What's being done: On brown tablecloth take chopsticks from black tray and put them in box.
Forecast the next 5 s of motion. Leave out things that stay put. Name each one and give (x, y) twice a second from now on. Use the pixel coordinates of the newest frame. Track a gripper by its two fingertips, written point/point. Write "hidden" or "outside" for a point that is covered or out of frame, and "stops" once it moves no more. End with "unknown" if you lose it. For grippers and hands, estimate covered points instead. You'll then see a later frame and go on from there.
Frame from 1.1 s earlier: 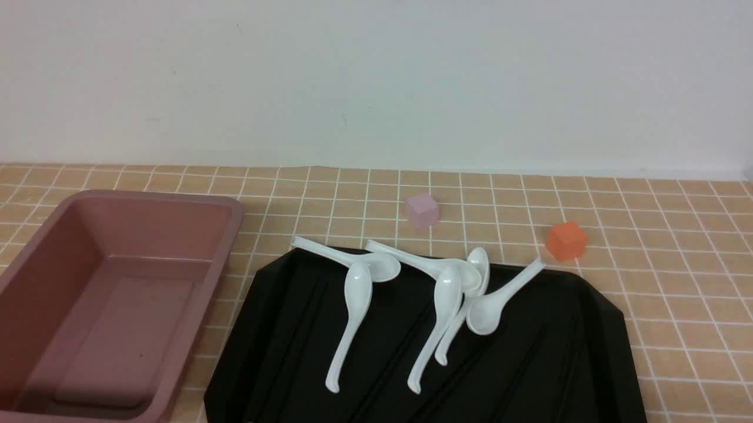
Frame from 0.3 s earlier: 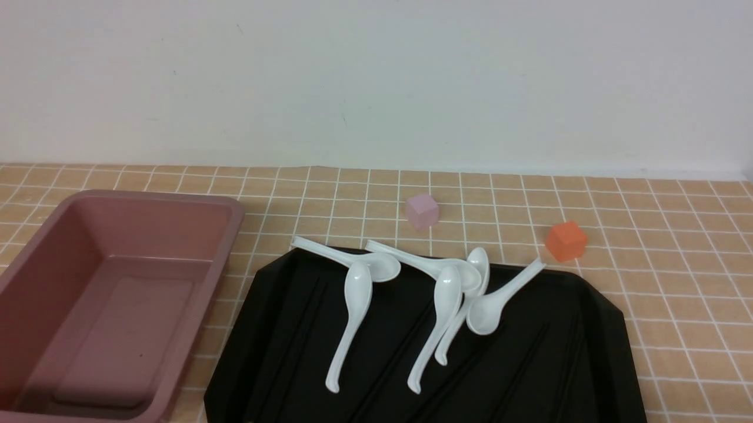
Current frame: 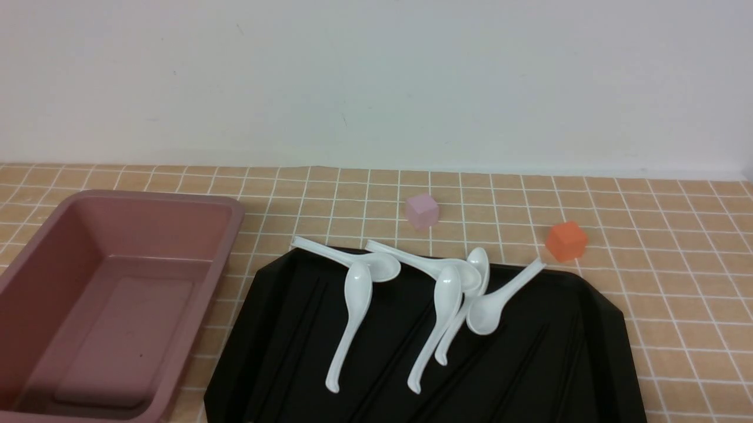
black chopstick with gold band: (284, 357) (284, 357) (284, 357) (284, 357) (284, 357) (284, 357) (284, 357) (284, 357) (285, 353) (256, 316) (95, 244)
black chopstick with gold band: (295, 358) (295, 358) (295, 358) (295, 358) (295, 358) (295, 358) (295, 358) (294, 358) (292, 355) (263, 318) (102, 245)
robot's left gripper: outside outside outside (42, 412)/(24, 389) (139, 346)/(139, 346) (259, 411)/(259, 411) (255, 383)/(292, 389) (263, 392)/(302, 400) (282, 401)/(293, 403) (269, 327)/(282, 328) (68, 276)/(83, 274)

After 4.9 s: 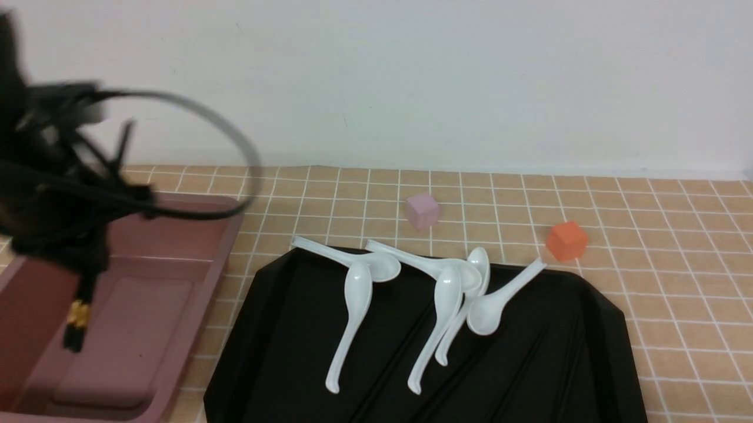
black chopstick with gold band: (96, 235) (89, 294) (97, 327) (100, 340) stops
black chopstick with gold band: (104, 236) (97, 296) (111, 328) (116, 341) stops
robot's left gripper: (82, 264)/(97, 263) (85, 322)/(101, 320) (64, 309)/(74, 308) (86, 360)/(86, 360) (138, 387)/(138, 387) (98, 355)/(98, 355) outside outside outside stops

